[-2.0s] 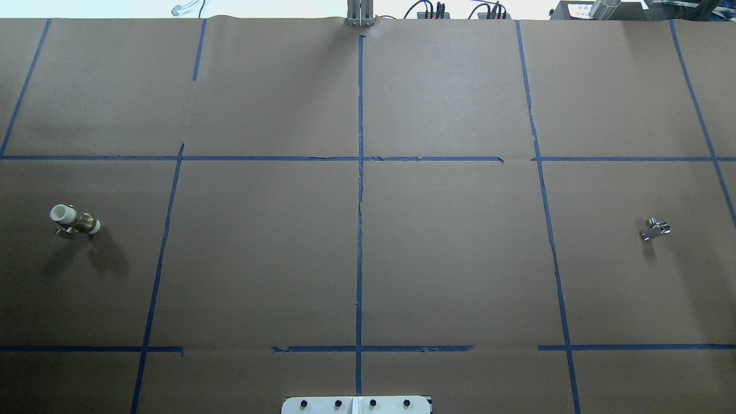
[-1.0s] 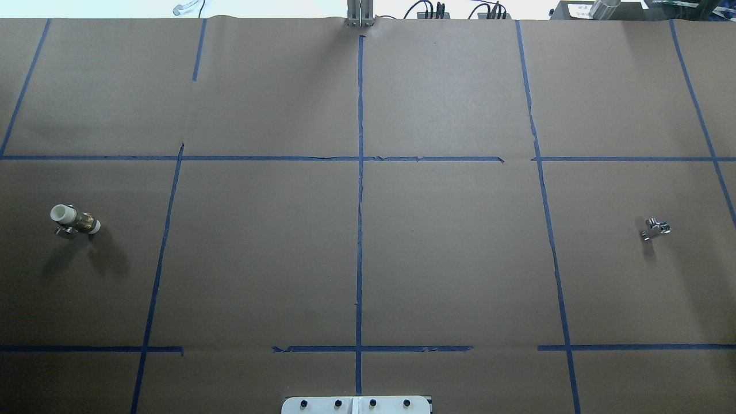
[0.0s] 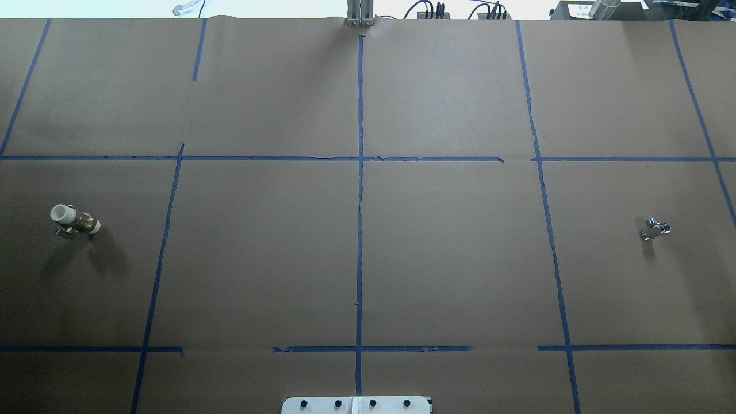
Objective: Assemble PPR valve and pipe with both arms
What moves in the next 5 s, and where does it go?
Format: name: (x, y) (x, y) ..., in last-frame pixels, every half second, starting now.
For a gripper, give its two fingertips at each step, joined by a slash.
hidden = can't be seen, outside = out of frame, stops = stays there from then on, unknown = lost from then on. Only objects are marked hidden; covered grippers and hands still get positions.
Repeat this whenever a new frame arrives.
white and brass PPR valve: (75, 221) (75, 221) (75, 221) (75, 221) (76, 220) (97, 208) (161, 191) (245, 207) (329, 223) (358, 223) (360, 226)
robot's left gripper: outside (3, 210)/(49, 208) (29, 214)/(75, 213) (40, 214)/(83, 214) (55, 216)/(79, 216) (74, 199)/(91, 200) (157, 181)/(174, 181) (273, 210)/(291, 208) (341, 216)/(358, 213) (350, 215)/(367, 212) (351, 222)/(368, 218)

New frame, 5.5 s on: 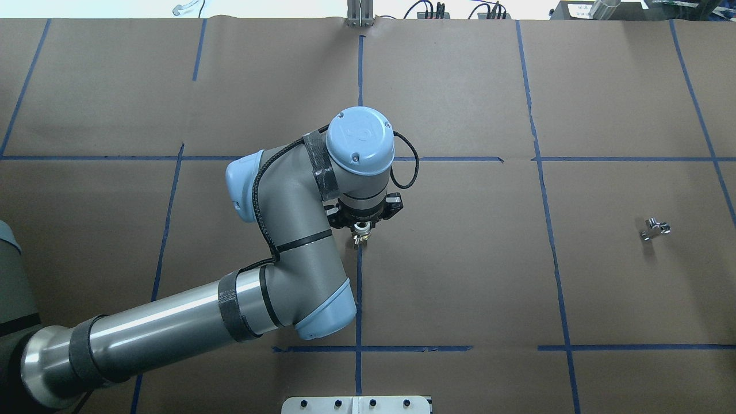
small chrome pipe fitting: (655, 229) (655, 229) (655, 229) (655, 229) (655, 229) (655, 229) (655, 229) (655, 229) (650, 229) (553, 197) (446, 199)
robot's left gripper: (353, 227)/(370, 224) (350, 228)/(373, 224) (346, 226)/(382, 219) (320, 222)/(360, 214) (303, 221)/(343, 212) (300, 220)/(340, 212) (297, 221)/(337, 212) (296, 221)/(336, 213) (295, 218)/(335, 209) (280, 214)/(321, 205) (238, 223)/(279, 218)
robot's right gripper: outside outside outside (725, 209)/outside (667, 221)/(708, 216) (640, 230)/(679, 223) (636, 235)/(673, 228) (642, 235)/(662, 231) (640, 230)/(651, 228) (550, 201)/(561, 202) (434, 197)/(447, 201)

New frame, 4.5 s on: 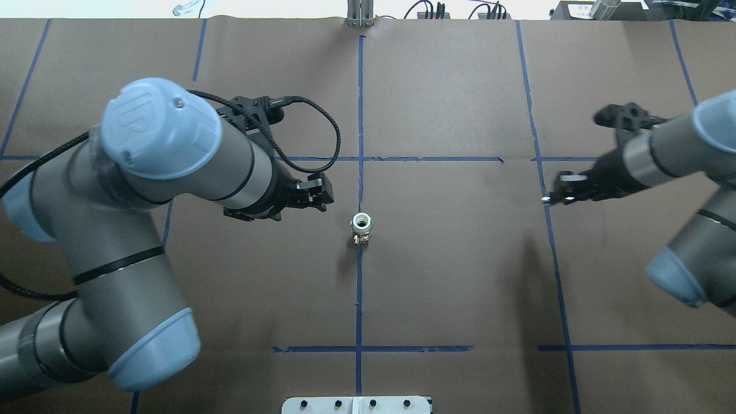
small chrome pipe fitting: (553, 197) (446, 199) (387, 209) (364, 215) (362, 216) hidden hidden hidden hidden hidden (362, 215)
robot's left gripper: (280, 214)/(321, 205) (238, 223)/(279, 218) (205, 235)/(245, 233) (200, 240)/(240, 238) (201, 240)/(241, 238) (200, 240)/(240, 238) (200, 240)/(239, 238) (199, 239)/(239, 237) (198, 239)/(238, 238) (195, 239)/(235, 237) (147, 233)/(188, 236)
robot's right gripper: (550, 201)/(561, 202) (434, 197)/(447, 201) (377, 212)/(391, 217) (357, 217)/(371, 222) (355, 217)/(369, 222) (354, 217)/(367, 222) (355, 218)/(368, 222) (355, 218)/(371, 223) (346, 214)/(378, 225) (388, 189)/(435, 209) (522, 155)/(571, 171)

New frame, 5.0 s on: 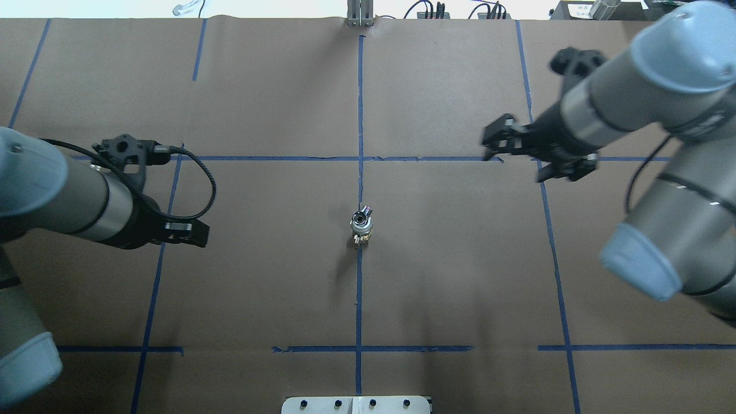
robot's left gripper: (147, 233)/(188, 236) (52, 190)/(91, 202) outside outside outside outside outside outside outside outside outside
robot's right gripper: (522, 155)/(571, 171) (670, 158)/(719, 161) outside outside outside outside outside outside outside stops

